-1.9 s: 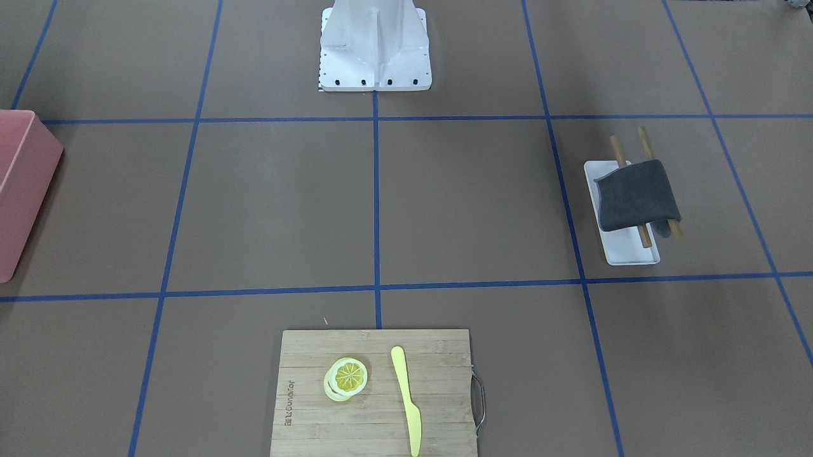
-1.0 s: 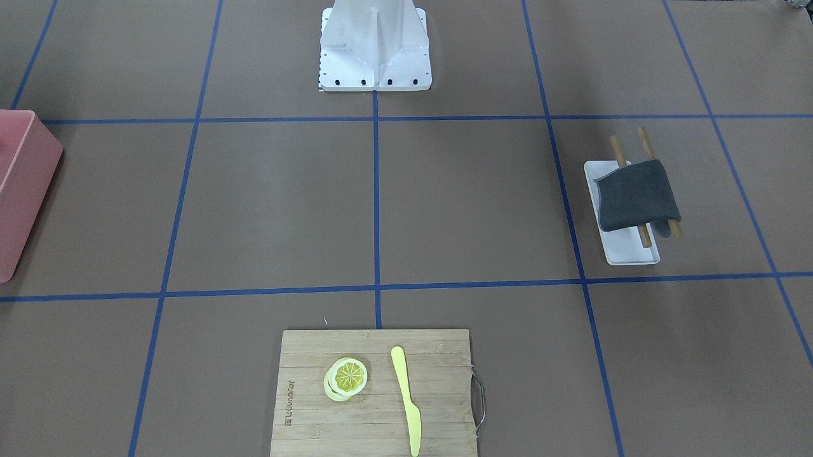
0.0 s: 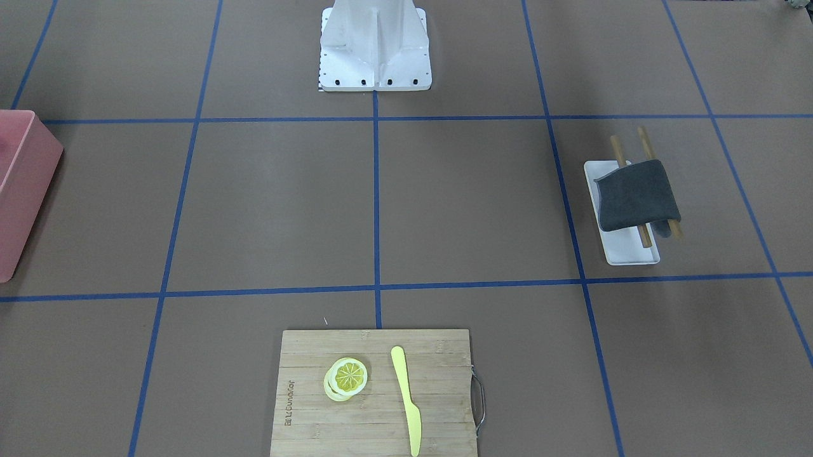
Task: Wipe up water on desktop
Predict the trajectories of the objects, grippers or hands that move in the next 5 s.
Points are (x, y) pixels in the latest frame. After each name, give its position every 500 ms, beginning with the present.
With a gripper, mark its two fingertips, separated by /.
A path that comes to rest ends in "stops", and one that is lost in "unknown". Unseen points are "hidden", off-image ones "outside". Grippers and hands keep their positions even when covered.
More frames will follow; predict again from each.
robot's left gripper: outside outside outside outside outside (764, 163)/(727, 167) (702, 173)/(669, 175) (686, 176)/(654, 177) (677, 180)/(651, 180) (666, 184)/(645, 185) (664, 180)/(646, 180)

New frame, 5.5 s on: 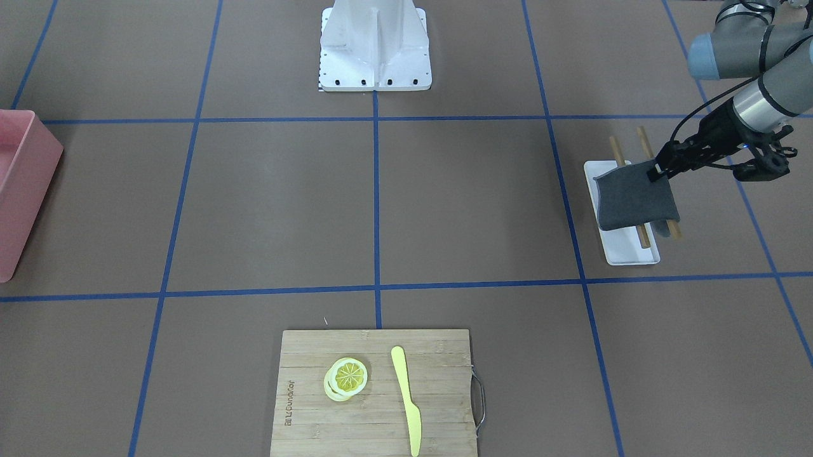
dark grey cloth: (638, 197) (642, 191) (661, 188) (688, 186) (709, 186) (692, 205) (577, 219) (487, 209) (410, 195) (365, 178) (337, 164)
robot's left gripper: (661, 178)/(648, 178) (663, 174)/(655, 174) (667, 171)/(665, 171) (683, 169)/(681, 169) (725, 163)/(724, 164) (706, 182)/(705, 182) (588, 201)/(587, 202) (483, 195)/(482, 196) (404, 175)/(403, 176) (350, 155)/(348, 156) (326, 129)/(324, 130)
robot's right gripper: outside outside outside outside outside outside (37, 161)/outside (171, 129)/(119, 174) (266, 116)/(224, 162) (302, 110)/(265, 155) (309, 110)/(274, 153)

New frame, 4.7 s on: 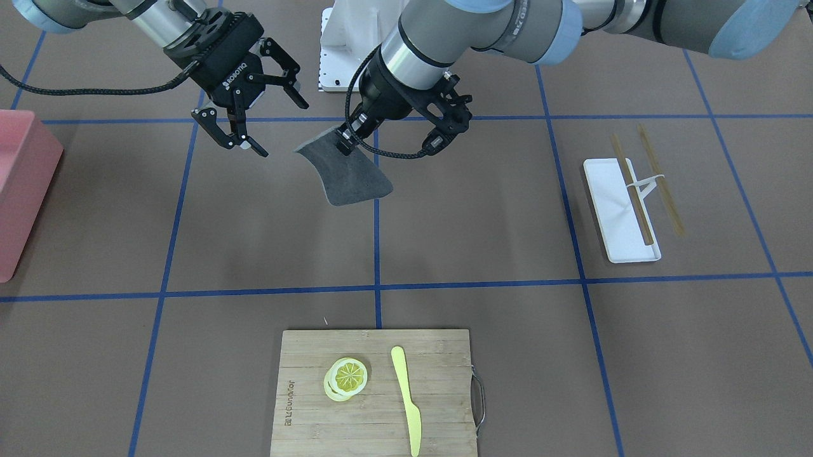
dark grey cloth: (346, 170) (330, 159) (321, 152) (322, 155) (324, 158) (289, 172) (248, 187) (196, 207) (161, 227) (125, 247) (125, 256)
robot's left gripper: (337, 141)/(336, 143) (321, 127)/(319, 128) (318, 133)/(316, 134) (317, 136)/(316, 137) (315, 137)/(314, 138) (331, 136)/(316, 146) (434, 143)/(392, 155) (501, 168)/(455, 175) (624, 178)/(568, 185) (771, 171)/(709, 179) outside
robot's right gripper: (306, 109)/(270, 153) (309, 110)/(275, 153) (310, 114)/(282, 149) (305, 127)/(296, 139) (302, 130)/(300, 132) (295, 130)/(294, 131) (249, 146)/(248, 147) (177, 173)/(176, 174) (108, 195)/(107, 196) (84, 219)/(83, 220) (115, 234)/(114, 235)

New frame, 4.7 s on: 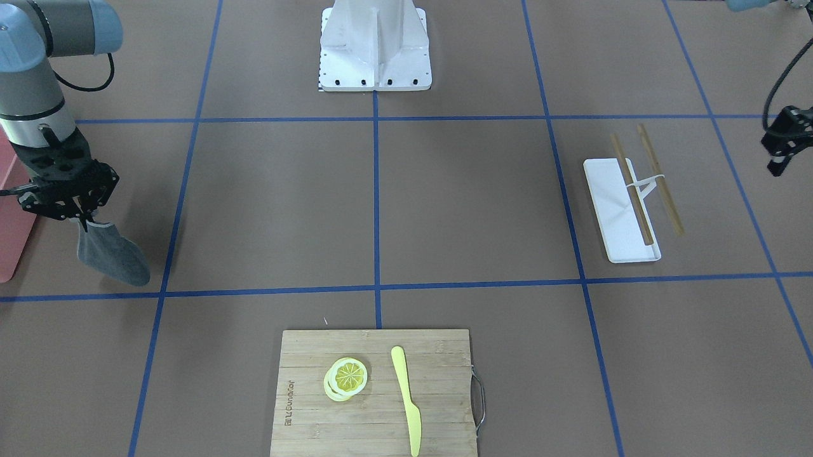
dark grey cloth: (110, 255) (136, 257) (185, 230) (205, 221) (192, 235) (180, 248) (161, 244) (145, 233) (184, 211) (223, 190) (210, 198)
robot's left gripper: outside/(771, 174) outside outside outside outside outside/(812, 161) outside/(811, 162) outside/(812, 163) outside outside outside
robot's right gripper: (91, 229)/(90, 229) (138, 232)/(137, 232) (195, 209)/(194, 209) (250, 174)/(249, 175) (273, 158)/(272, 159) (200, 221)/(199, 222) (126, 234)/(125, 235) (163, 201)/(162, 201) (230, 155)/(229, 156) (277, 138)/(276, 139) (229, 192)/(228, 193)

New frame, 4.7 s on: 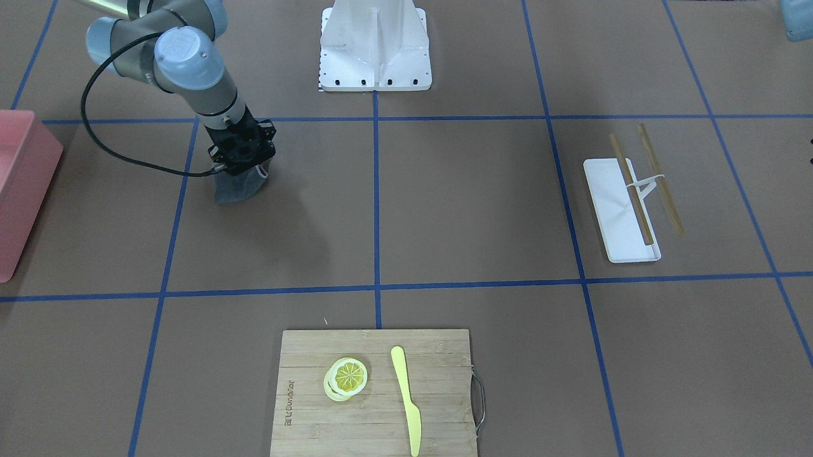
dark grey cloth: (240, 180) (187, 212) (134, 243) (90, 244) (53, 215) (4, 196) hidden hidden hidden hidden hidden
robot's right gripper: (262, 161)/(261, 161) (207, 209)/(206, 210) (141, 236)/(140, 236) (97, 232)/(96, 233) (24, 175)/(23, 176) outside outside outside outside outside outside

